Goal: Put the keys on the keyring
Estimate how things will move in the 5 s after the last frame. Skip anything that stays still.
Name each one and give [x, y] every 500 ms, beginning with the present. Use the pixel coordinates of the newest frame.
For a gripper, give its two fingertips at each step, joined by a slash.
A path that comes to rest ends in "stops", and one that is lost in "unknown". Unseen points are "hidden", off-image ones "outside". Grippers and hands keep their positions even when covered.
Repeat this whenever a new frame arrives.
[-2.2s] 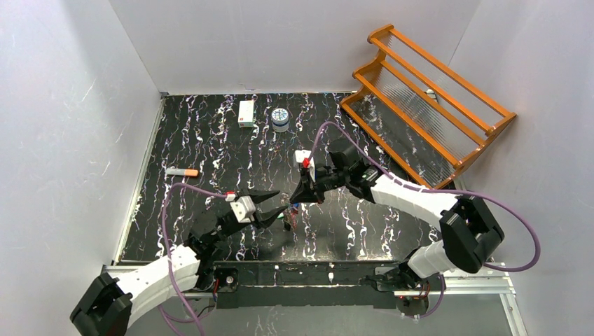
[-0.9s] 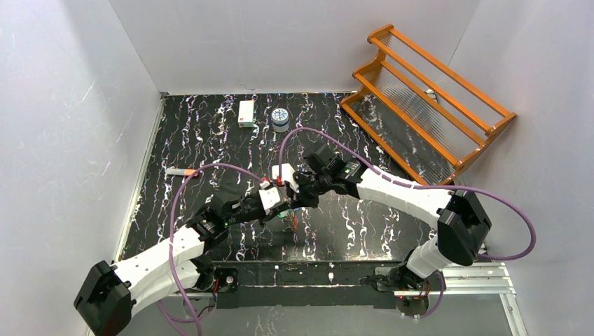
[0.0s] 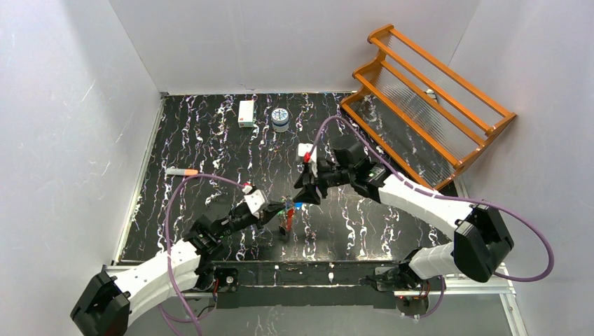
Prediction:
keyring with colored tagged keys: [289, 216] [286, 211] [288, 211] [289, 210] [289, 210] [289, 210] [283, 213] [283, 213] [287, 211] [288, 207] [290, 189]
robot's left gripper: [286, 205]/[286, 205] [283, 198]/[283, 198] [283, 196]/[283, 196] [283, 196]/[283, 196] [283, 196]/[283, 196] [283, 196]/[283, 196] [284, 197]/[284, 197] [284, 198]/[284, 198] [283, 197]/[283, 197] [284, 193]/[284, 193] [291, 170]/[291, 170]
robot's right gripper: [293, 200]/[294, 187] [294, 197]/[294, 189] [293, 200]/[292, 190] [290, 197]/[290, 190] [290, 194]/[290, 194] [289, 196]/[289, 196] [286, 198]/[286, 198] [284, 200]/[284, 198] [288, 197]/[290, 183] [290, 191]/[296, 170] [297, 182]/[307, 162]

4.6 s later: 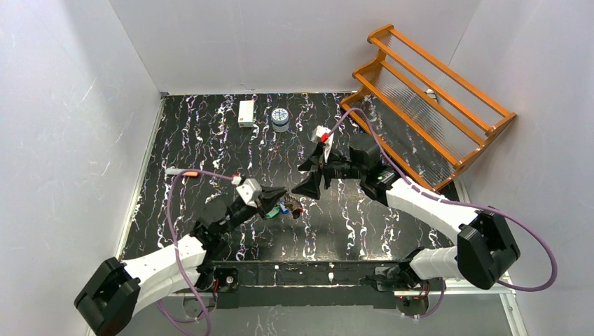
keyring with colored tagged keys: [288, 206] [291, 183] [291, 182] [286, 187] [282, 189] stops
robot's left gripper: [286, 188]/[286, 188] [291, 163]/[291, 163] [290, 158]/[290, 158] [278, 168]/[292, 178] [262, 160]/[283, 170] [215, 163]/[239, 162] [204, 171]/[229, 168] [209, 175]/[233, 174] stops
robot's right gripper: [292, 189]/[298, 168] [298, 180]/[309, 159] [301, 181]/[313, 162] [302, 184]/[313, 164] [308, 177]/[320, 161] [339, 163]/[357, 156] [364, 170]/[389, 167] [373, 169]/[399, 168] [388, 166]/[412, 170] stops

